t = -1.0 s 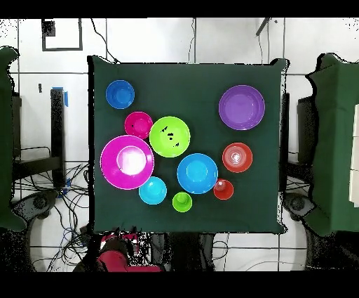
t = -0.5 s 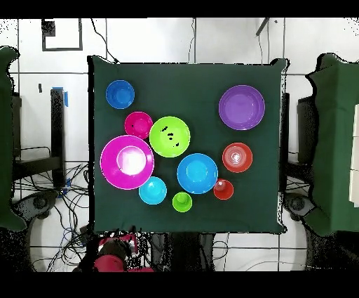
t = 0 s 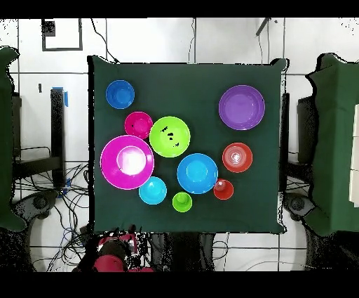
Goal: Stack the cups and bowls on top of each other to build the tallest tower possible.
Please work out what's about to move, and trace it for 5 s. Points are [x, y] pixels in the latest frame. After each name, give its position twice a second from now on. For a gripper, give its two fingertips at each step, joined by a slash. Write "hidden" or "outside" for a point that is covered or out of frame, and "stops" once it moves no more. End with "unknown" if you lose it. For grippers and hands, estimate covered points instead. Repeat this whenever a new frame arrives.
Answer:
gripper: [119, 228]/[132, 226] [119, 228]/[132, 226] [119, 228]/[132, 226] [119, 228]/[132, 226] [119, 228]/[132, 226] [118, 227]/[131, 225] [107, 231]/[120, 228] [100, 239]/[113, 235] [95, 243]/[107, 239] [94, 245]/[107, 241] [94, 247]/[107, 242]

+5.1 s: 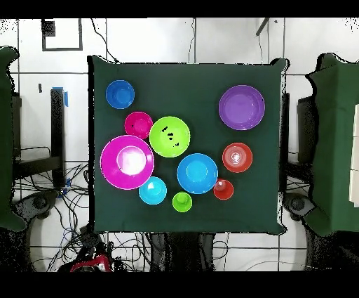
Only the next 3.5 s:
gripper: [95, 246]/[107, 242] [80, 264]/[93, 259] [72, 271]/[85, 267] [110, 223]/[122, 222] [152, 209]/[163, 208] [162, 209]/[174, 207] [160, 198]/[171, 195] [157, 187]/[168, 184]

